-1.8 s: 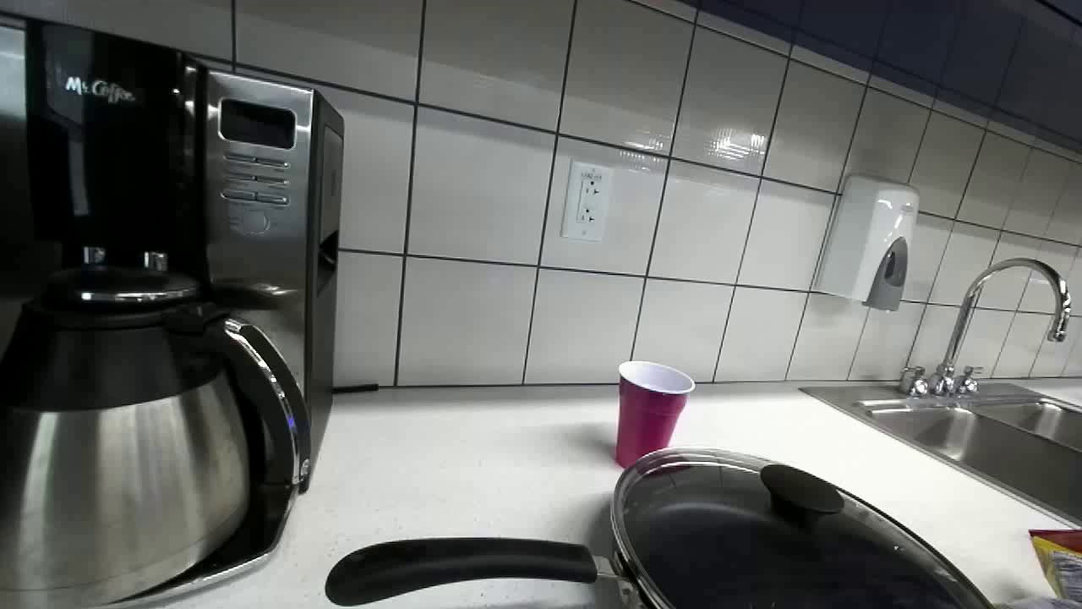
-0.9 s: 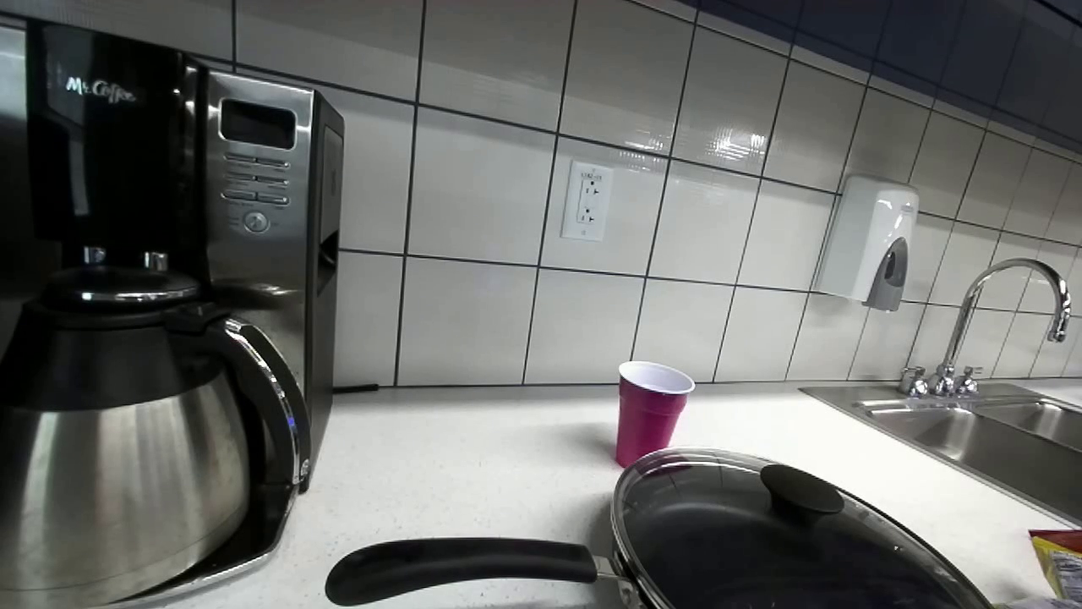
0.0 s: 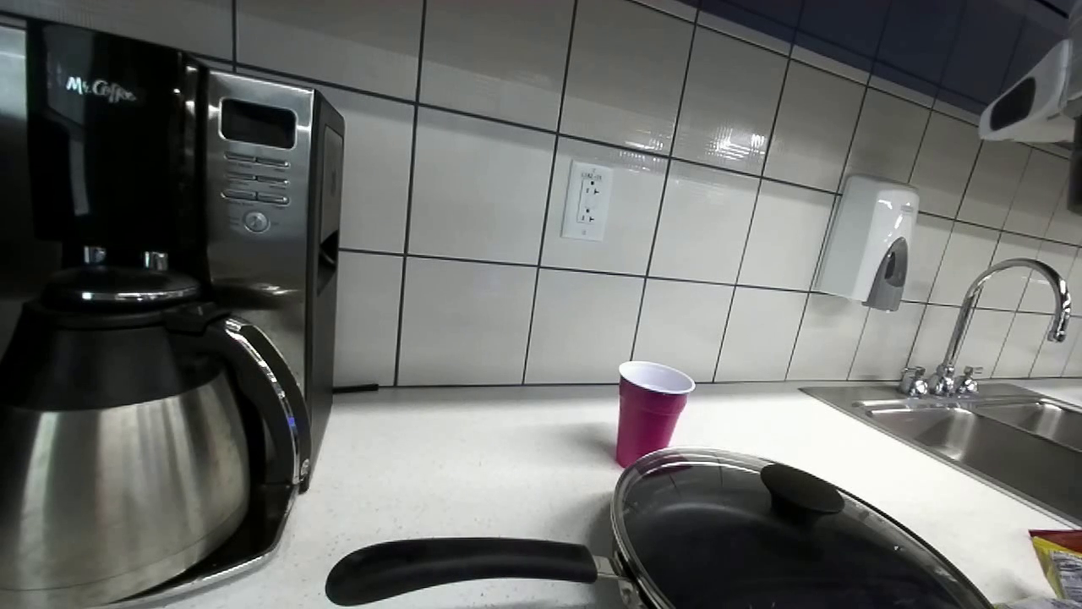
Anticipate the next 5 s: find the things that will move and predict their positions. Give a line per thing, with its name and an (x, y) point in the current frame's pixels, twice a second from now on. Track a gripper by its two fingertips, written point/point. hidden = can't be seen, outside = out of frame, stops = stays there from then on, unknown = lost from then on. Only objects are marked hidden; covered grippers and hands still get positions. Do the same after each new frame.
glass pan lid with black knob: (801, 548) (801, 548) (801, 548) (801, 548) (801, 548) (801, 548) (801, 548) (801, 548) (803, 547) (810, 541) (825, 520)
gripper: outside (1059, 438)/(1064, 474) (998, 466)/(990, 506) (943, 484)/(920, 525) (902, 496)/(864, 537) (869, 501)/(822, 536) (845, 496)/(794, 527) (825, 493)/(775, 520) (813, 500)/(777, 519) (811, 487)/(775, 504) (806, 449)/(770, 463)

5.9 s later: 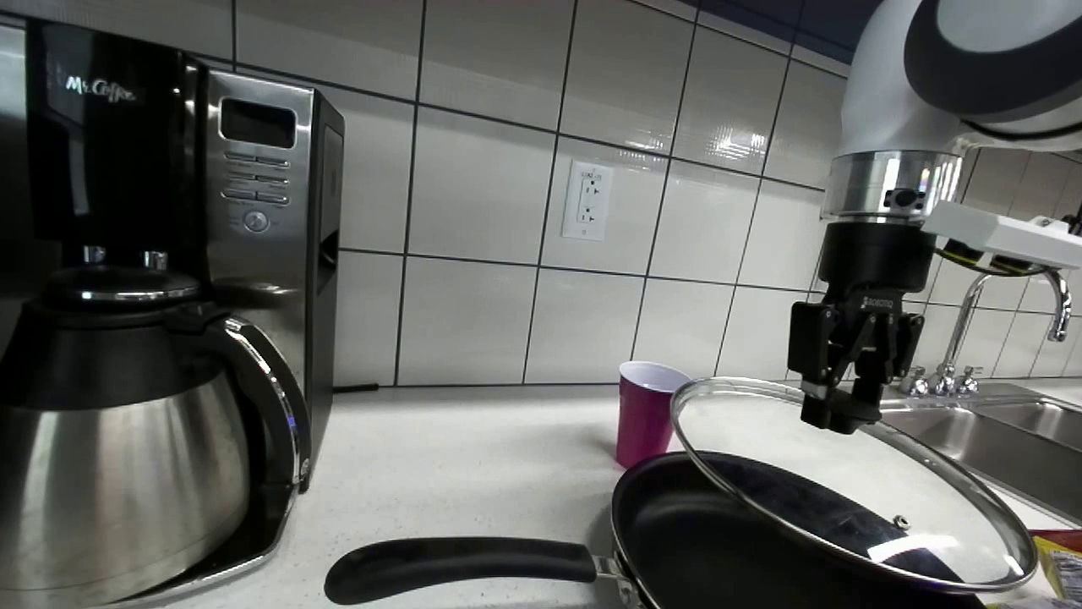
glass pan lid with black knob: (852, 484) (895, 474) (938, 464) (967, 462) (972, 460) (949, 453) (931, 454) (916, 458) (901, 464) (889, 470) (885, 479)
gripper: (856, 420)/(817, 425) (907, 413)/(866, 414) (952, 412)/(909, 410) (984, 413)/(938, 409) (987, 413)/(940, 408) (962, 411)/(917, 406) (943, 415)/(898, 410) (933, 424)/(888, 419) (918, 432)/(874, 426) (906, 441)/(863, 434) (903, 449)/(860, 443)

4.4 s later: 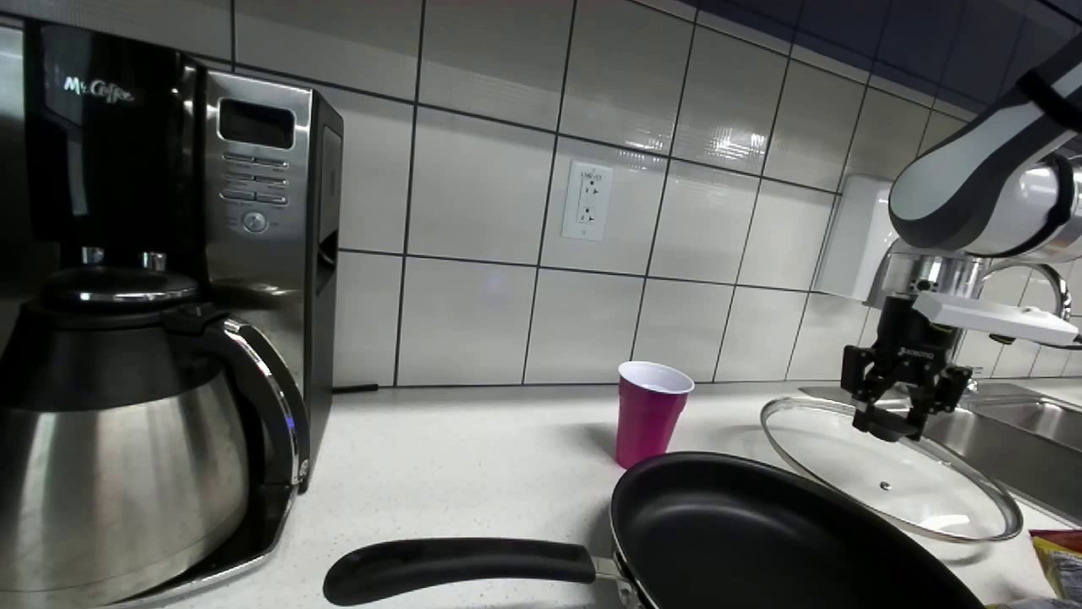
glass pan lid with black knob: (889, 469) (886, 477) (884, 484) stops
gripper: (908, 439)/(864, 432) (903, 448)/(860, 441) (901, 453)/(858, 446) (901, 453)/(856, 446) (903, 427)/(841, 417) (910, 409)/(848, 398) (921, 408)/(857, 396) (931, 406)/(866, 397) (954, 408)/(884, 399) (1012, 431)/(925, 417) outside/(989, 453)

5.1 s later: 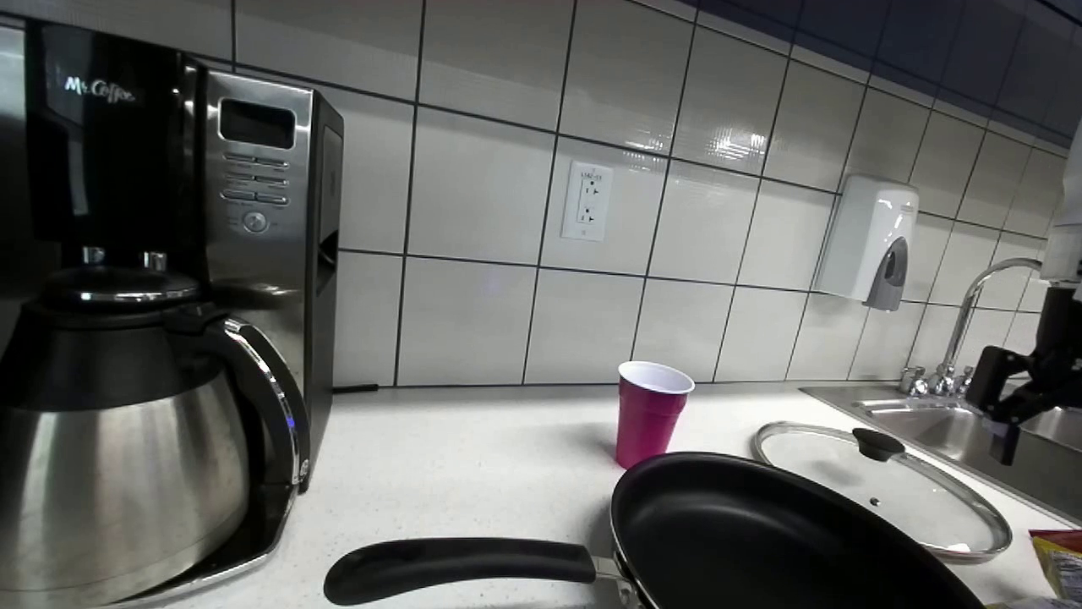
yellow snack bag: (1072, 589) (1072, 589) (1072, 589) (1072, 589) (1072, 589) (1071, 591) (1068, 597) (1058, 588) (1039, 557) (1008, 499) (954, 457)
gripper: outside/(1006, 464) outside/(1051, 505) outside/(1048, 530) outside/(1037, 557) outside/(1039, 575) outside/(1046, 582) outside/(1079, 597) outside (1058, 541)/(1056, 540) (1020, 479)/(1018, 479) (958, 429)/(956, 429)

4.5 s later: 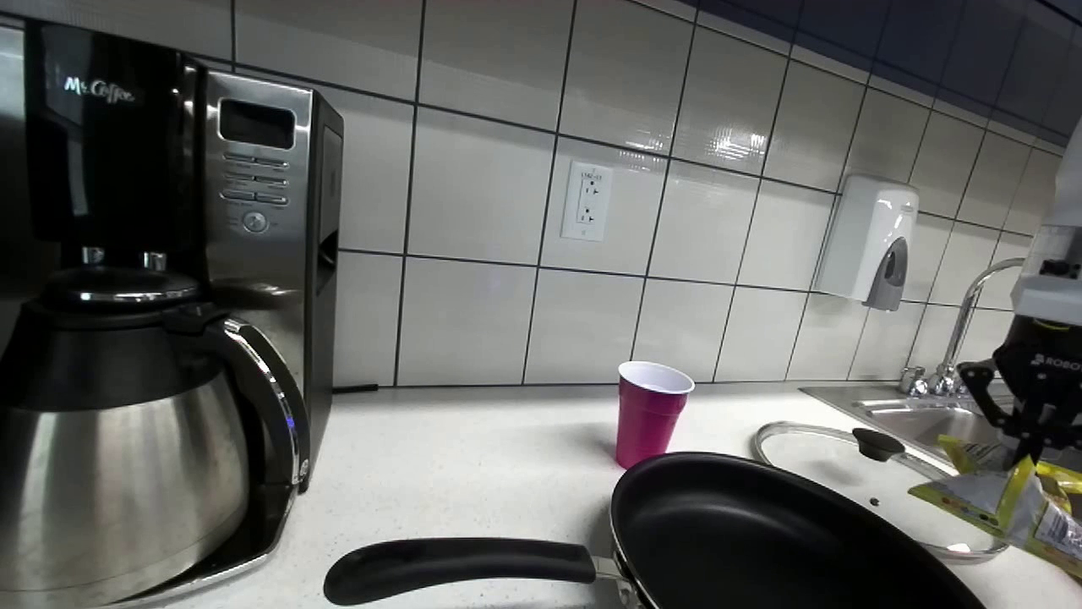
yellow snack bag: (1006, 496) (951, 454) (886, 449) (822, 447) (771, 456) (731, 468) (714, 489) (710, 510) (714, 522) (723, 522) (729, 519)
gripper: (1016, 476)/(1014, 475) (954, 427)/(952, 427) (881, 409)/(880, 409) (815, 415)/(814, 414) (761, 424)/(760, 424) (717, 440)/(716, 440) (703, 460)/(702, 461) (699, 481)/(698, 481) (704, 500)/(703, 500) (715, 500)/(714, 500) (717, 499)/(716, 499)

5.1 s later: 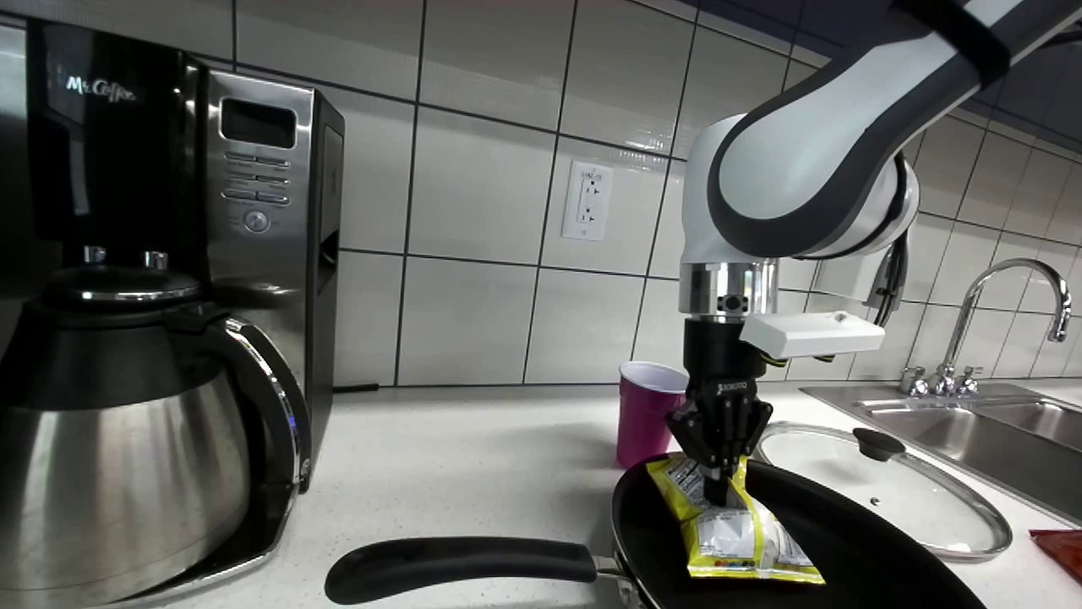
gripper: (717, 500)/(716, 500) (713, 505)/(713, 505) (719, 506)/(705, 512) (730, 490)/(684, 507) (728, 465)/(671, 482) (746, 424)/(688, 432) (815, 414)/(756, 419) (901, 419)/(841, 422) (991, 436)/(929, 437) (1068, 461)/(1004, 464) outside/(1041, 491)

